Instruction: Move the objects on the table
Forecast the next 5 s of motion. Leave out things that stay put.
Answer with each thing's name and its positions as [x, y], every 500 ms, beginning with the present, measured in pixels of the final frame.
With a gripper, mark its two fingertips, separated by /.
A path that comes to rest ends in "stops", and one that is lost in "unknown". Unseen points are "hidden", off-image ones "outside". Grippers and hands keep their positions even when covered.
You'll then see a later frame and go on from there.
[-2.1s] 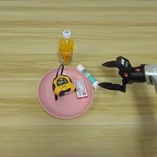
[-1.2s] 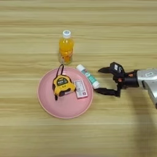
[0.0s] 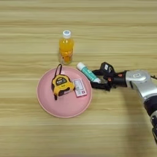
green and white glue stick: [89, 73] [86, 72] [87, 65] [89, 58] [84, 62] [72, 85] [69, 98] [68, 102] stops
black robot gripper: [90, 72]/[87, 83] [89, 72]/[88, 79] [92, 64]/[90, 72] [94, 56]/[91, 65] [90, 59]/[88, 69] [76, 78]/[78, 90] [74, 91]/[76, 102] [73, 95]/[75, 106] [71, 94]/[75, 106] [68, 88]/[75, 105] [79, 60]/[82, 85]

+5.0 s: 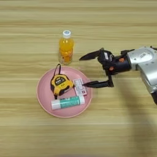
orange juice bottle: [66, 48] [66, 48] [66, 48] [66, 48] [66, 48] [67, 46] [79, 38] [99, 35] [112, 44] [121, 50] [122, 50]
black robot gripper: [79, 60]/[82, 85] [83, 23]/[72, 43] [81, 16]/[66, 30] [71, 27]/[57, 39] [68, 34]/[57, 44] [69, 33]/[58, 43] [82, 25]/[70, 35] [103, 22]/[91, 32] [116, 31]/[104, 41] [125, 34]/[112, 44] [126, 27]/[112, 38]

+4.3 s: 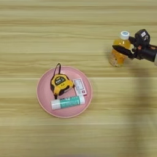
yellow tape measure: [61, 85] [61, 85] [61, 85] [61, 85] [61, 85] [61, 85] [61, 85] [61, 85] [61, 85] [61, 85] [62, 81]
black robot gripper: [124, 37]/[112, 46] [125, 30]/[112, 40] [127, 23]/[112, 35] [127, 14]/[111, 27] [119, 0]/[102, 17] [93, 5]/[81, 29] [70, 30]/[61, 52] [63, 51]/[56, 72] [57, 69]/[53, 89] [58, 74]/[54, 95] [58, 71]/[54, 92]

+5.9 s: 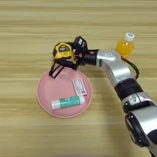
yellow tape measure: [64, 53] [71, 55] [76, 55] [78, 55] stops
black robot gripper: [61, 44]/[54, 60] [72, 47]/[61, 58] [79, 48]/[66, 57] [83, 42]/[67, 51] [83, 33]/[65, 42] [77, 23]/[59, 34] [76, 15]/[60, 32] [107, 3]/[88, 16] [148, 0]/[125, 19] [134, 19]/[120, 35] [130, 27]/[116, 41]

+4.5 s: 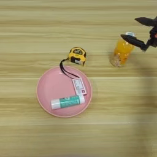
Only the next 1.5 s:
black robot gripper: [134, 19]/[120, 35] [130, 27]/[116, 41] [129, 33]/[115, 46] [127, 38]/[116, 48]

